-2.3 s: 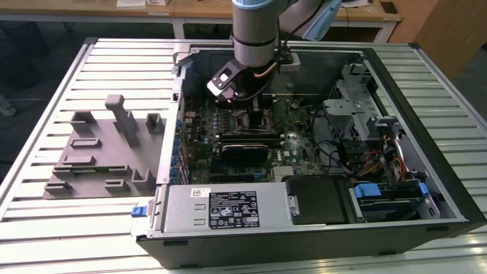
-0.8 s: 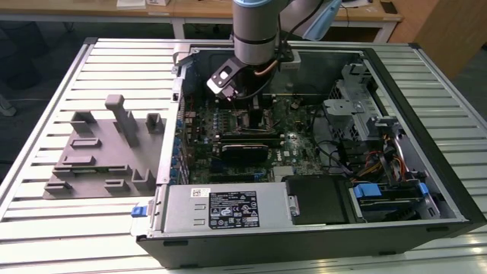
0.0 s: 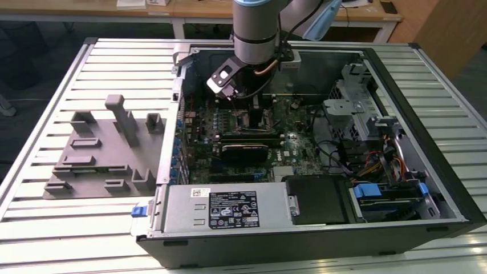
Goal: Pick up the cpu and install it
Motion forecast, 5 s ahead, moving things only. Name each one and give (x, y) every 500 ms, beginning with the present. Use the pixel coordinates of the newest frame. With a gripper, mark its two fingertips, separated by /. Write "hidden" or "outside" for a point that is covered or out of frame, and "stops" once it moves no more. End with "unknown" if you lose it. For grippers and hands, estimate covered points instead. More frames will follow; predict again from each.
gripper: (254, 127)/(252, 111) (253, 126)/(252, 112) (253, 122)/(253, 117) (253, 120)/(253, 119) (253, 120)/(253, 119) (253, 120)/(253, 120) (253, 120)/(253, 120) (253, 120)/(253, 120) (253, 119)/(253, 118) (253, 115)/(253, 115) (254, 111)/(254, 111)

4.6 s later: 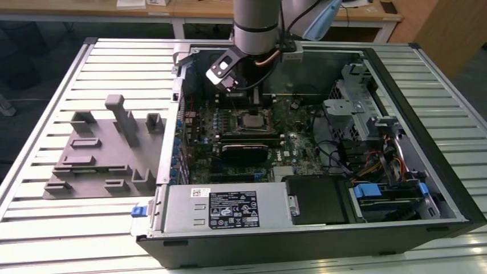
gripper: (253, 114)/(253, 114) (254, 110)/(254, 110) (254, 105)/(254, 105) (255, 102)/(255, 101) (255, 102)/(255, 101) (255, 101)/(255, 101) (255, 101)/(255, 101) (258, 101)/(258, 101) (265, 101)/(265, 101) (272, 101)/(272, 101) (279, 101)/(279, 101)

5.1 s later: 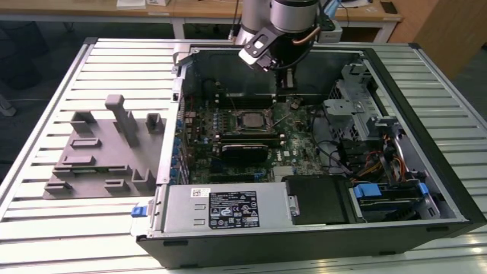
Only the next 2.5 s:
gripper: (280, 101)/(280, 101) (288, 101)/(287, 101) (294, 101)/(294, 101) (297, 102)/(297, 102) (297, 104)/(297, 104) (296, 106)/(296, 105)

